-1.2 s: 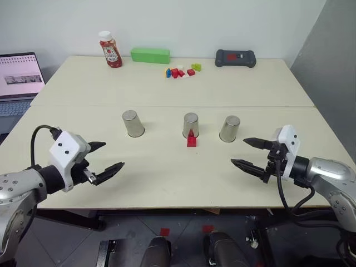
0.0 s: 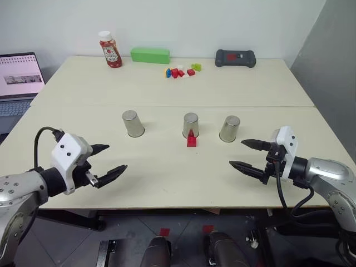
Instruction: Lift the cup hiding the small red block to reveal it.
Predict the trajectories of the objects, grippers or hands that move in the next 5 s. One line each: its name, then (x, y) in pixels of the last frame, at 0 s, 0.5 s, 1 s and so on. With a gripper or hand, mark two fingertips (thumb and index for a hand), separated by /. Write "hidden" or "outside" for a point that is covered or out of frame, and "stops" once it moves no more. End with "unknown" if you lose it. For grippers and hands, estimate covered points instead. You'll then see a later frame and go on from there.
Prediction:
steel cup: (191, 126) (191, 126) (191, 130) (181, 125) (151, 115) (130, 123) (130, 123) (130, 123) (130, 123) (132, 122) (118, 118)
steel cup: (133, 123) (133, 123) (133, 123) (141, 127) (166, 129) (186, 125) stops
left gripper: (109, 146)/(127, 166) (110, 147)/(128, 166) (112, 148)/(129, 168) (113, 149)/(130, 169) (112, 147)/(129, 166) (106, 140)/(125, 156) (104, 134)/(125, 146) (112, 127)/(134, 136) (121, 120)/(142, 127) (124, 118)/(145, 121) (109, 113)/(128, 115)
right gripper: (241, 142)/(229, 162) (241, 142)/(229, 162) (241, 142)/(229, 162) (240, 143)/(229, 163) (237, 142)/(226, 163) (229, 138)/(218, 159) (220, 135)/(210, 157) (216, 136)/(206, 158) (213, 137)/(203, 159) stops
hand on the left: outside outside (206, 124)/(193, 124) (191, 127)/(172, 126) (169, 111)/(152, 108) (160, 106)/(145, 102) outside outside outside outside outside
hand on the right: outside outside outside (209, 107)/(197, 91) (167, 126)/(155, 125) (175, 119)/(161, 107) outside outside outside outside outside

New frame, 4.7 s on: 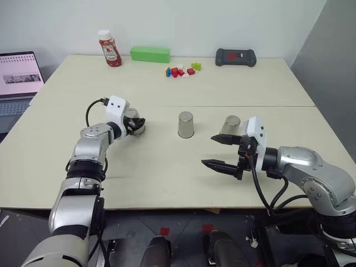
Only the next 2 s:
steel cup: (134, 121) (107, 115) (101, 122) stops
left gripper: (126, 117)/(145, 120) (98, 110)/(117, 112) (91, 113)/(116, 116) (92, 89)/(117, 95) (93, 115)/(116, 127)
right gripper: (211, 138)/(201, 161) (210, 137)/(201, 160) (210, 137)/(201, 160) (210, 136)/(201, 159) (218, 134)/(208, 157)

